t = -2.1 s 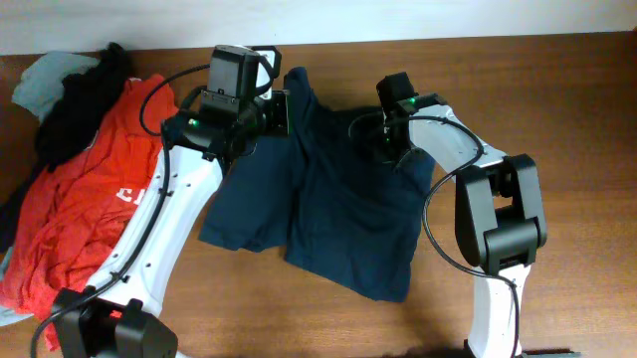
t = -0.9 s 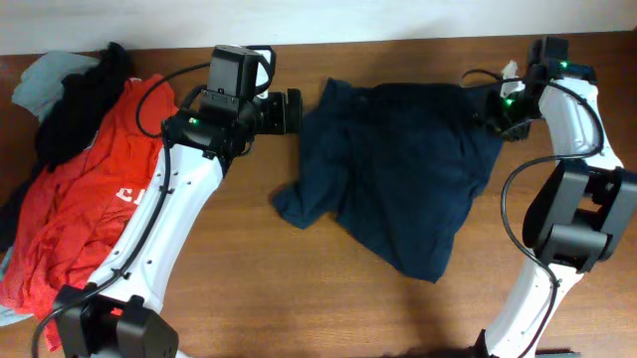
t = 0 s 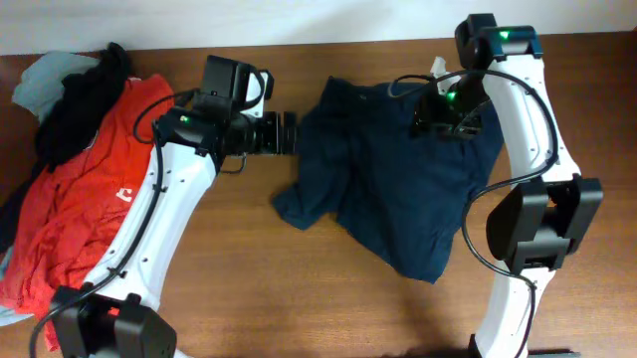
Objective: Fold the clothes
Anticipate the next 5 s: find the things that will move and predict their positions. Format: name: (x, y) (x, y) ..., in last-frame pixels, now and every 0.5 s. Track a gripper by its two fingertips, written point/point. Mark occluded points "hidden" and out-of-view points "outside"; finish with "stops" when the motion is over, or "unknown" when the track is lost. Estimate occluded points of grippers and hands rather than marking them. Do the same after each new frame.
navy blue shorts: (396, 167) (396, 167) (396, 167) (396, 167) (395, 166) (385, 162) (372, 157) (358, 153) stops
robot's left gripper: (251, 137)/(298, 136) (265, 162)/(310, 169) (279, 172)/(313, 178) (302, 171)/(317, 175) (302, 158)/(302, 158) (284, 141)/(284, 141) (242, 88)/(282, 96) (264, 130)/(305, 138) (307, 197)/(346, 212) (318, 232)/(345, 245) (330, 224)/(353, 236)
robot's right gripper: (411, 136)/(436, 139) (410, 136)/(435, 139) (406, 137)/(432, 139) (406, 136)/(432, 139) (406, 136)/(432, 139) (406, 136)/(432, 139) (406, 136)/(432, 139) (408, 118)/(440, 121) (470, 66)/(505, 80) (465, 73)/(496, 83) (426, 76)/(460, 75)

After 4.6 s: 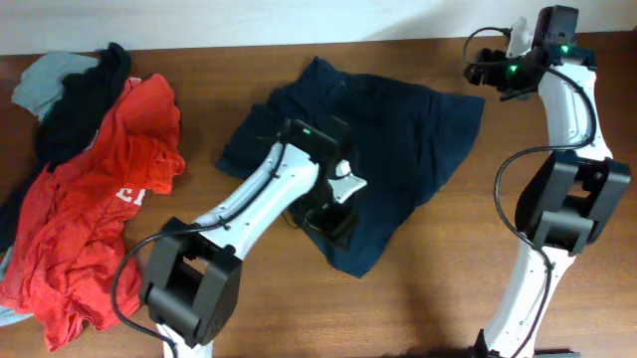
navy blue shorts: (356, 152) (356, 152) (356, 152) (356, 152) (356, 152) (371, 146) (392, 140) (398, 139) (398, 139) (401, 135) (403, 132)
robot's left gripper: (323, 235)/(346, 248) (330, 222)/(353, 234) (294, 190)/(327, 199) (268, 176)/(302, 179) (269, 174)/(303, 177) (269, 174)/(303, 177) (292, 187)/(325, 191) (358, 209)/(388, 240) (379, 202)/(404, 237) (396, 220)/(416, 257) (398, 221)/(410, 246)
robot's right gripper: (462, 71)/(495, 80) (422, 79)/(456, 77) (418, 91)/(446, 95) (418, 97)/(442, 101) (429, 111)/(431, 111) (455, 83)/(455, 84) (495, 77)/(495, 77) (493, 76)/(493, 76) (494, 76)/(494, 76) (506, 80)/(506, 80) (510, 82)/(510, 82)

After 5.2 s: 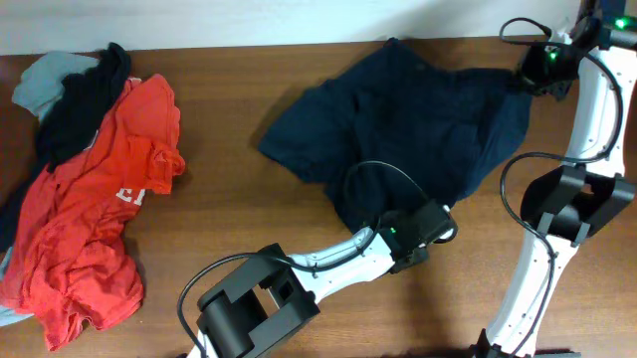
navy blue shorts: (403, 132) (399, 120) (398, 109) (407, 105) (391, 94) (363, 72) (358, 78) (365, 104) (372, 131) (375, 130) (383, 149)
robot's left gripper: (402, 227)/(404, 231) (342, 173)/(342, 173) (295, 100)/(295, 100) (272, 67)/(272, 67) (258, 81)/(258, 81) outside (232, 37)/(232, 37) (249, 103)/(249, 103) (253, 112)/(253, 112) (255, 124)/(255, 124) (249, 130)/(249, 130)
robot's right gripper: (512, 83)/(512, 83) (512, 84)/(513, 84) (498, 79)/(498, 79) (532, 38)/(532, 38) (525, 31)/(525, 31) outside outside (505, 46)/(505, 46) (492, 78)/(492, 78) (487, 90)/(487, 91) (529, 90)/(529, 90)

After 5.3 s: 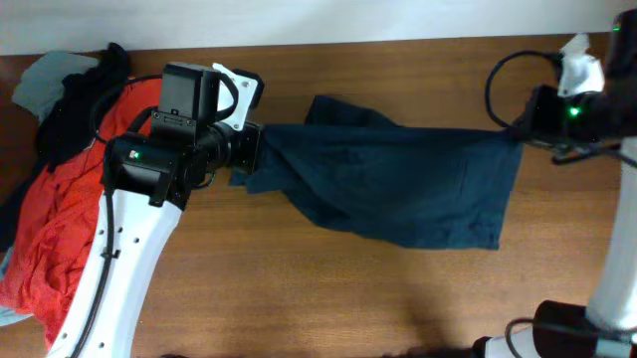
navy blue shorts: (393, 179) (399, 184) (396, 182) (405, 187) (408, 188) (408, 187) (407, 187) (406, 188) stops
robot's left gripper: (249, 134)/(249, 134) (295, 113)/(295, 113) (307, 104)/(308, 104) (295, 110)/(307, 115) (254, 93)/(298, 107) (313, 91)/(319, 94) (344, 103)/(344, 103) (357, 126)/(357, 126) (355, 132)/(355, 132) (355, 132)/(355, 132) (328, 118)/(328, 118)
robot's right gripper: (515, 129)/(516, 129) (541, 147)/(541, 147) (524, 170)/(524, 170) (532, 172)/(535, 174) (530, 152)/(573, 179) (490, 133)/(490, 133) (425, 139)/(425, 139) (416, 156)/(416, 156) (453, 164)/(453, 164) (508, 179)/(508, 179) (531, 190)/(535, 199)

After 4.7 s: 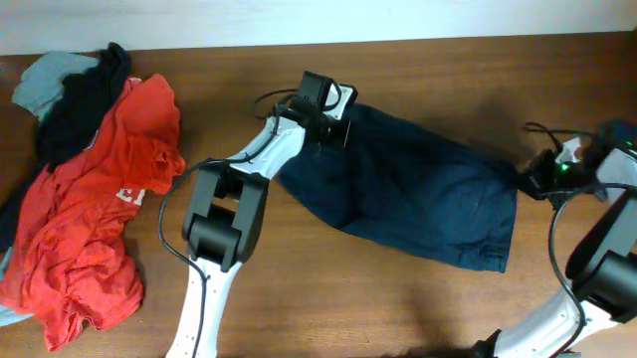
navy blue shorts: (402, 187) (402, 186) (402, 186) (389, 180) (372, 177) (368, 176) stops
robot's left gripper: (352, 132)/(352, 132) (320, 112)/(320, 112) (302, 104)/(305, 104) (285, 111)/(301, 118) (281, 118)/(297, 125) (284, 145)/(289, 147) (287, 156)/(287, 156) stops
robot's right gripper: (513, 182)/(513, 183) (530, 191)/(538, 207) (510, 205)/(521, 224) (476, 175)/(493, 190) (447, 164)/(466, 173) (457, 148)/(480, 159) (474, 154)/(498, 170) (478, 172)/(503, 188) (468, 186)/(492, 202) (451, 181)/(471, 195) (439, 191)/(440, 191)

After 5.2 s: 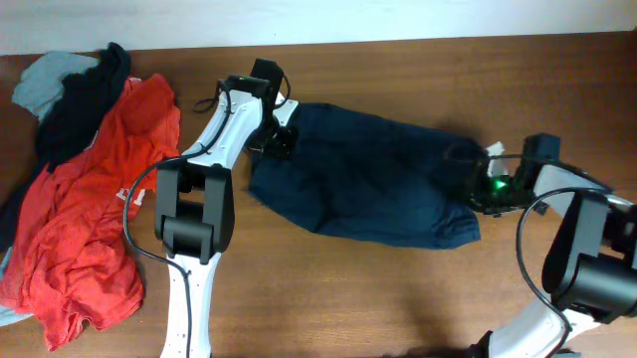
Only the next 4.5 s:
navy blue shorts: (366, 177) (382, 167) (356, 167) (334, 167) (324, 168) (321, 168) (316, 168) (312, 167) stops
robot's left gripper: (284, 155)/(284, 155) (289, 158)/(289, 158) (290, 158)/(290, 158) (293, 158)/(293, 158) (293, 158)/(293, 158) (277, 143)/(277, 143) (223, 116)/(223, 116) (215, 105)/(215, 105) (178, 61)/(178, 61) (179, 61)/(179, 61)
robot's right gripper: (448, 193)/(449, 194) (469, 165)/(470, 166) (407, 155)/(409, 155) (349, 148)/(350, 147) (325, 155)/(327, 155) (323, 155)/(324, 155) (310, 159)/(322, 156) (270, 173)/(295, 161) (264, 168)/(287, 157) (300, 119)/(322, 114)

